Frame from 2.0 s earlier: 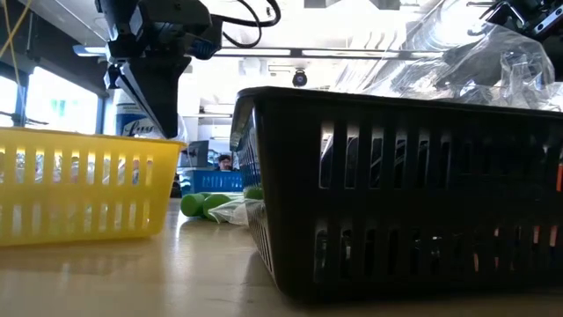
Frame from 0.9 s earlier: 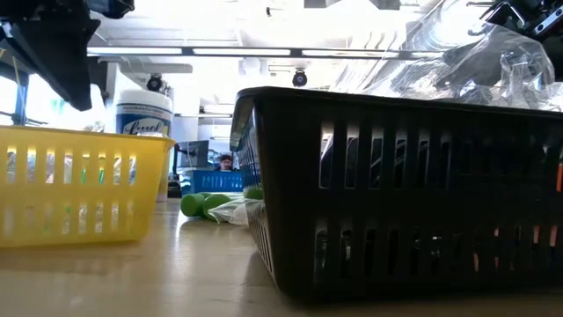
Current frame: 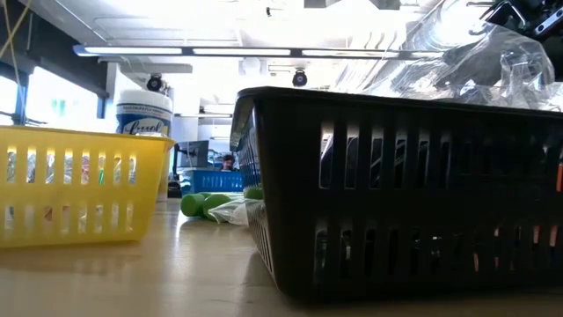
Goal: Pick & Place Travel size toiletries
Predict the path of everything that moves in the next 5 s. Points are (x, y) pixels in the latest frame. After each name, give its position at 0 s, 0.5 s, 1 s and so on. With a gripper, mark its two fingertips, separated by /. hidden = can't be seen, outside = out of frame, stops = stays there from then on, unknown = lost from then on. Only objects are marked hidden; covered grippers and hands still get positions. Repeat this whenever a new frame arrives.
robot's left gripper: outside outside (154, 19)/(154, 19) (140, 32)/(140, 32) (139, 65)/(139, 65) (148, 77)/(148, 77) (152, 71)/(152, 71) (149, 80)/(149, 80) (146, 88)/(146, 88) stops
robot's right gripper: (446, 56)/(446, 56) (449, 55)/(449, 55) (449, 17)/(449, 17) (449, 1)/(449, 1) (428, 54)/(428, 54) (398, 66)/(398, 66) (344, 84)/(344, 84) (352, 129)/(354, 131) (350, 132)/(367, 150) (355, 193)/(380, 204) (358, 195)/(380, 205)

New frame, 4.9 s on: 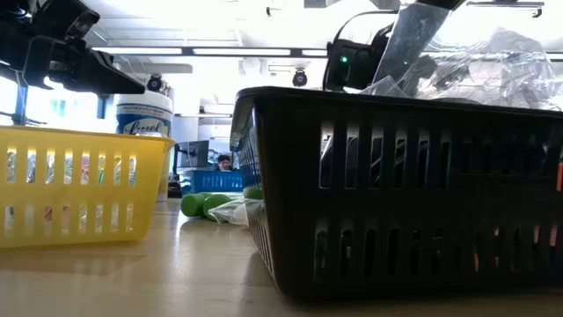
small light green toiletry: hidden hidden hidden hidden hidden hidden (237, 82) (229, 111) (220, 147) (218, 163) hidden
robot's left gripper: (146, 90)/(146, 90) (146, 90)/(146, 90) (146, 89)/(146, 89) (146, 90)/(146, 90) (145, 90)/(145, 90) (146, 90)/(146, 90) (150, 75)/(150, 75) stops
robot's right gripper: (356, 193)/(379, 204) (364, 200)/(383, 203) (365, 210)/(378, 211) (356, 211)/(365, 211) (294, 160)/(302, 165) (247, 90)/(253, 102) (238, 75)/(245, 84) (202, 116)/(211, 125) (198, 147)/(208, 154) (202, 153)/(214, 159) (202, 153)/(217, 161)

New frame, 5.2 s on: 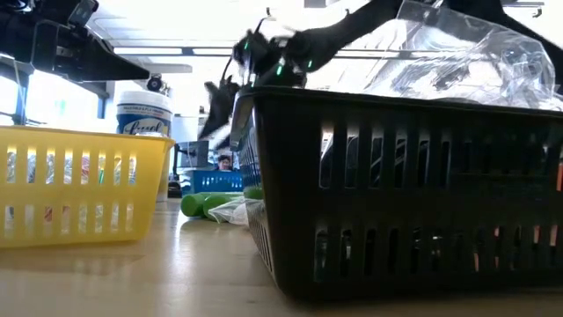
robot's left gripper: (151, 74)/(151, 74) (151, 74)/(151, 74) (150, 78)/(150, 78) (151, 74)/(151, 74) (151, 72)/(151, 72) (153, 62)/(153, 62) (155, 45)/(155, 45) (171, 28)/(171, 28) (245, 0)/outside (304, 94)/(296, 90) (320, 180)/(306, 178)
robot's right gripper: (200, 136)/(214, 146) outside outside outside (410, 15)/(410, 15) (422, 38)/(422, 38) (423, 39)/(423, 39) (422, 40)/(422, 40) (424, 38)/(424, 38) (426, 36)/(426, 37) (429, 36)/(429, 36)

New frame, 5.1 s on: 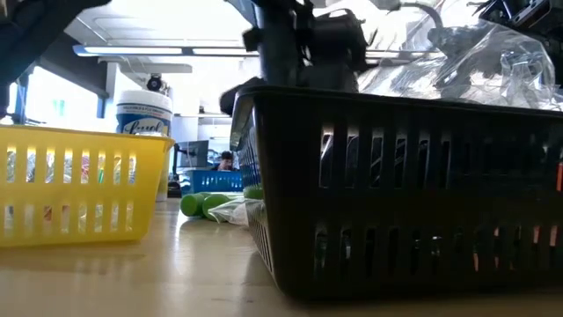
thin black plastic piece: hidden hidden hidden hidden hidden (308, 69) (222, 36) (139, 61) (84, 92) (42, 121) hidden
robot's left gripper: (306, 191)/(291, 188) (310, 214)/(295, 213) (310, 226)/(296, 226) (326, 225)/(323, 225) (353, 179)/(352, 180) (330, 56)/(329, 56) (242, 25)/(242, 24) (162, 52)/(162, 50) (113, 93)/(114, 91) (82, 139)/(83, 138) (72, 156)/(73, 156)

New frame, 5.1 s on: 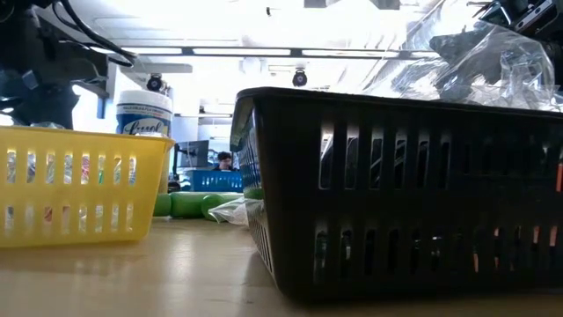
robot's left gripper: (72, 156)/(73, 156) (68, 157)/(72, 157) (85, 109)/(87, 107) outside (202, 9)/(202, 9) (195, 42)/(195, 42) (185, 82)/(185, 82) (183, 90)/(183, 90) stops
robot's right gripper: (432, 44)/(432, 45) (432, 44)/(432, 45) (432, 44)/(432, 44) (433, 37)/(433, 37) (438, 34)/(438, 35) (436, 39)/(436, 39) (422, 51)/(422, 51) (359, 77)/(359, 78) (297, 103)/(297, 103) (322, 86)/(314, 95) (321, 138)/(316, 160)

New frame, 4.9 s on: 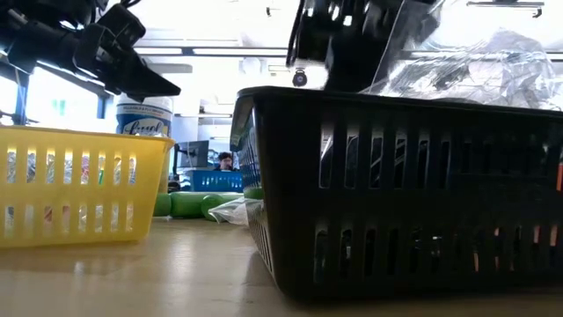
white item in clear wrapper: (241, 211) (241, 211) (243, 208) hidden hidden hidden (424, 32) (447, 26) (460, 21) (462, 35) (466, 60)
robot's right gripper: (316, 114)/(312, 133) (329, 169)/(318, 195) (325, 185)/(316, 199) (323, 215)/(314, 224) (321, 188)/(320, 189) (339, 5)/(338, 6) outside outside outside (473, 47)/(472, 50) (502, 85)/(500, 88)

